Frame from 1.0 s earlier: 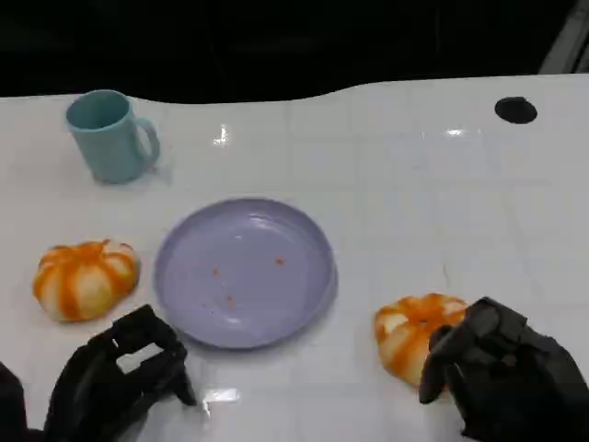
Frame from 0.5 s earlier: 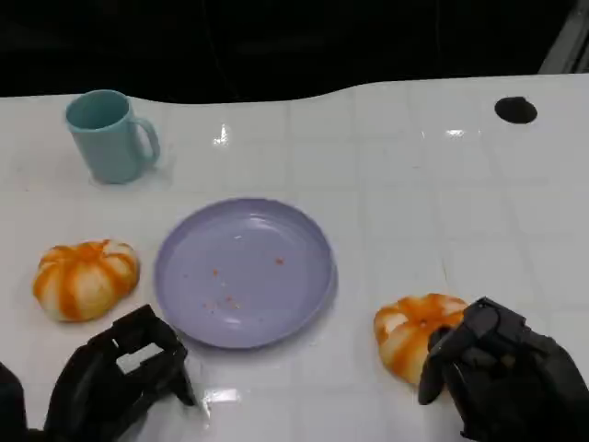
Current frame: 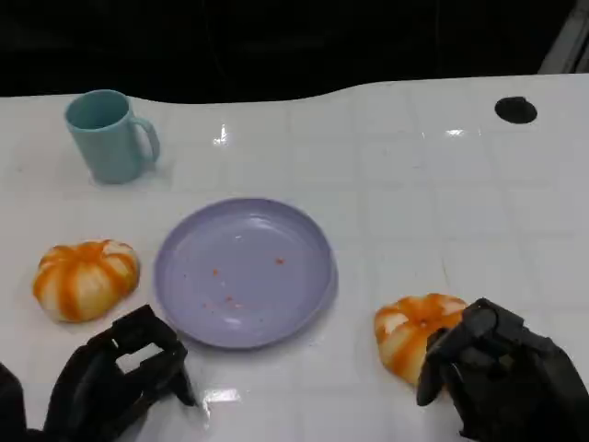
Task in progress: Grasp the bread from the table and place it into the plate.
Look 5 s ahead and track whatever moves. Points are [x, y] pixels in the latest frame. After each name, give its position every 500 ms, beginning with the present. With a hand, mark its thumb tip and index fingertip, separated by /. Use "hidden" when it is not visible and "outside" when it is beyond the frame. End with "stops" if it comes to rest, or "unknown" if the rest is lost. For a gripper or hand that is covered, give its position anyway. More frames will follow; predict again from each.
orange striped bread roll: [428, 343] [428, 343] [428, 343] [428, 343] [428, 343] [428, 343] [425, 341] [420, 327] [404, 298] [350, 254] [303, 234]
right robot hand: [445, 367]/[422, 402] [433, 368]/[409, 330] [454, 395]/[402, 302] [455, 406]/[386, 297] [451, 403]/[381, 305] [451, 397]/[387, 310] [444, 385]/[391, 315] [425, 363]/[393, 311] [407, 339]/[385, 287] [359, 297]/[335, 240] [314, 274]/[290, 216]

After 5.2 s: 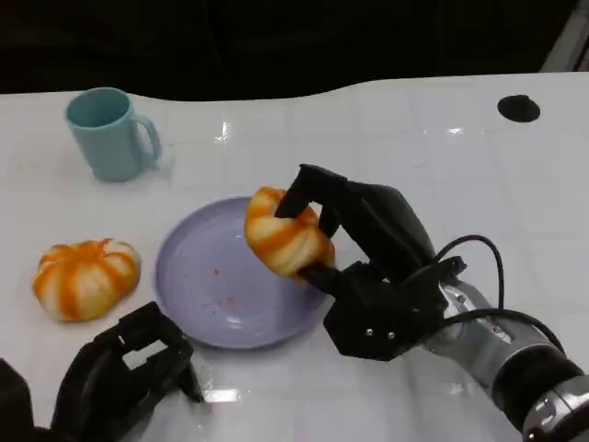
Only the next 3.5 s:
orange striped bread roll: [289, 234] [273, 257] [226, 287] stops
left robot hand: [188, 348]/[201, 401] [189, 352]/[202, 403] [192, 355]/[203, 405] [193, 355]/[205, 406] [195, 356]/[206, 407] stops
right robot hand: [299, 271]/[276, 215] [290, 281]/[263, 218] [278, 280]/[248, 200] [303, 297]/[271, 210] [345, 316]/[316, 245] [393, 349]/[371, 332] [435, 395]/[423, 413] [447, 392]/[431, 418]

